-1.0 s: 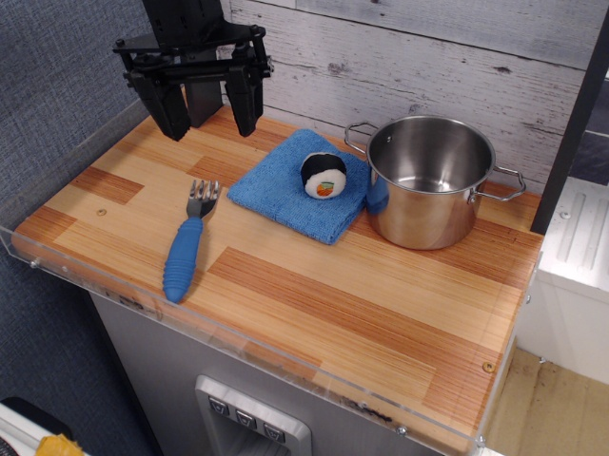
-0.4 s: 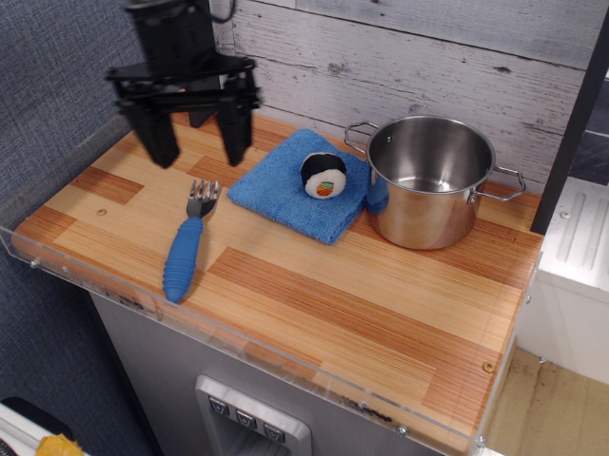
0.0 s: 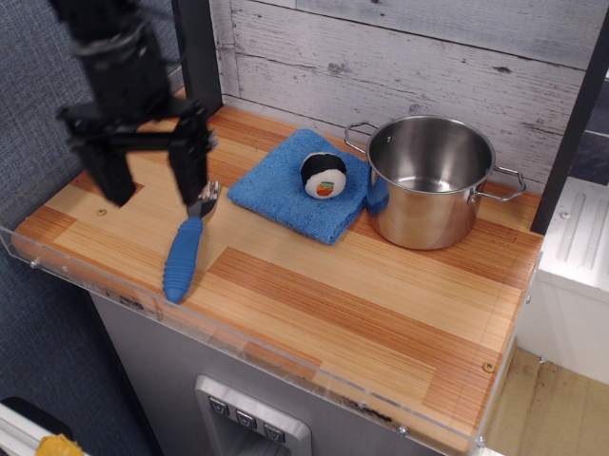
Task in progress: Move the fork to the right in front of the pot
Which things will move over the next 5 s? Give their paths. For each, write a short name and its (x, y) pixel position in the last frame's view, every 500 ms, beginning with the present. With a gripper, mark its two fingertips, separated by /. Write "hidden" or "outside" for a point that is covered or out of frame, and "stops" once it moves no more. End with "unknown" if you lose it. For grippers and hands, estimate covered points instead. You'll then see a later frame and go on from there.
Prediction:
blue-handled fork: (188, 242) (188, 242) (188, 242) (186, 242) (173, 240) (181, 243) (167, 205) (236, 235) (320, 276) (350, 305) (373, 311)
black robot gripper: (120, 204)/(192, 202) (123, 237)/(189, 237) (147, 256)/(208, 256) (160, 235)/(205, 236) (164, 230)/(193, 234) (171, 233)/(201, 233) (155, 194)/(188, 192) (225, 222)/(258, 221) (310, 262)/(344, 266) (341, 299)/(375, 307) (364, 297)/(400, 303)

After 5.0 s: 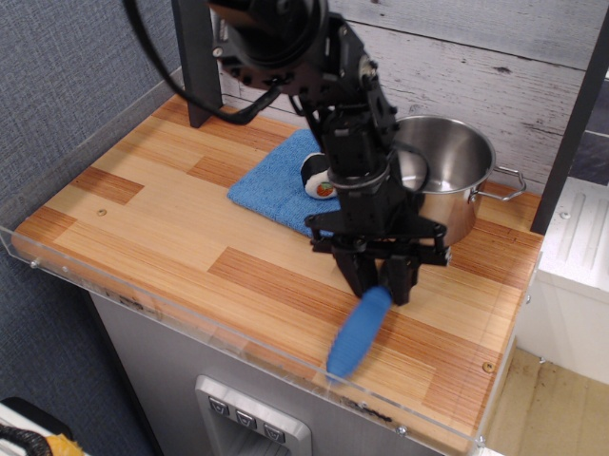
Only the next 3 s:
black robot gripper: (364, 297)/(400, 303) (344, 300)/(394, 307) (324, 302)/(388, 312) (294, 215)/(364, 209) (272, 156)/(345, 140) (267, 149)/(340, 132) (267, 149)/(340, 132)

